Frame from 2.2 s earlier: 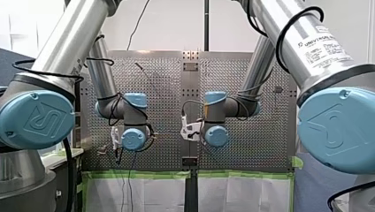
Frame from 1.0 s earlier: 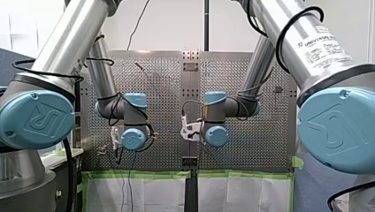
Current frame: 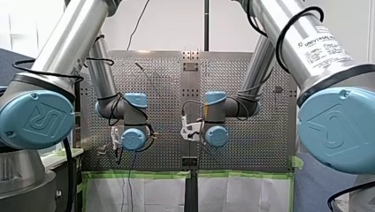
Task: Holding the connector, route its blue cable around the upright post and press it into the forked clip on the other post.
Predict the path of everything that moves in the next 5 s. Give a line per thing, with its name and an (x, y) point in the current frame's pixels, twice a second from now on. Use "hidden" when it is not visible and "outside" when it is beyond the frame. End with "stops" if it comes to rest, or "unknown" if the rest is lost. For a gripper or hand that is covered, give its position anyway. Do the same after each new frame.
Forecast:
blue cable with connector: (138, 153) (138, 153) (138, 153) (138, 153) (138, 153) (138, 153) (138, 153) (136, 156) (134, 159) (134, 156) (135, 152)
robot's left gripper: (147, 129) (147, 129) (147, 129) (147, 129) (147, 129) (147, 129) (147, 129) (145, 131) (142, 135) (141, 132) (141, 120)
robot's right gripper: (201, 125) (201, 125) (201, 125) (201, 125) (201, 125) (201, 125) (201, 125) (201, 125) (194, 142) (200, 149) (204, 130)

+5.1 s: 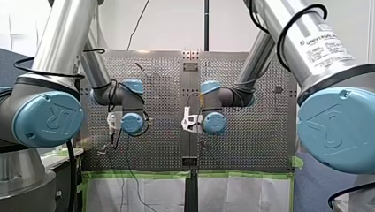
blue cable with connector: (135, 151) (135, 142) (134, 133) (133, 125) (132, 120) (130, 119) (129, 121) (126, 123) (124, 125) (129, 127) (136, 128)
robot's left gripper: (141, 116) (142, 102) (138, 87) (133, 64) (129, 54) (125, 56) (120, 56) (113, 65) (116, 74) (123, 80) (127, 84)
robot's right gripper: (203, 125) (197, 102) (193, 73) (190, 60) (187, 61) (185, 55) (186, 56) (186, 64) (189, 69) (190, 78) (193, 89)

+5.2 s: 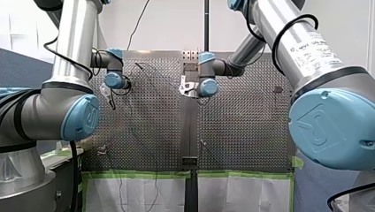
blue cable with connector: (139, 129) (140, 131) (144, 128) (147, 122) (147, 121) (148, 120) (150, 120) (151, 122) (153, 124) stops
robot's right gripper: (195, 93) (205, 101) (218, 109) (232, 121) (237, 143) (244, 166) (248, 176) (243, 178) (246, 196) (247, 201) (246, 190)

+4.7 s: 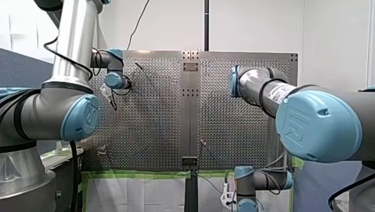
robot's left gripper: (127, 84) (128, 85) (129, 87) (131, 88) (126, 84) (119, 85) (120, 69) (125, 44) (132, 56) (132, 59) (128, 59)
robot's right gripper: (246, 196) (246, 184) (246, 167) (241, 151) (241, 138) (241, 141) (241, 145) stops

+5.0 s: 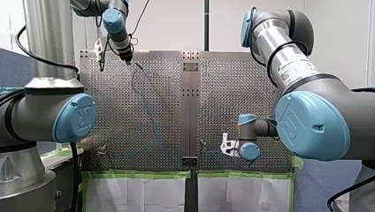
robot's left gripper: (128, 59) (128, 59) (128, 59) (128, 59) (131, 57) (140, 63) (148, 76) (150, 78) (148, 77) (146, 81) (145, 86)

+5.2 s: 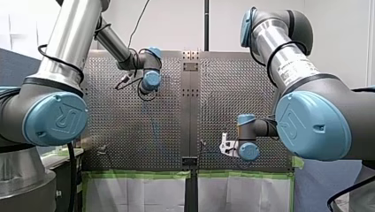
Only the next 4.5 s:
robot's left gripper: (145, 90) (143, 91) (144, 104) (151, 114) (151, 123) (150, 122) (155, 130) (159, 136) (157, 137) (158, 143)

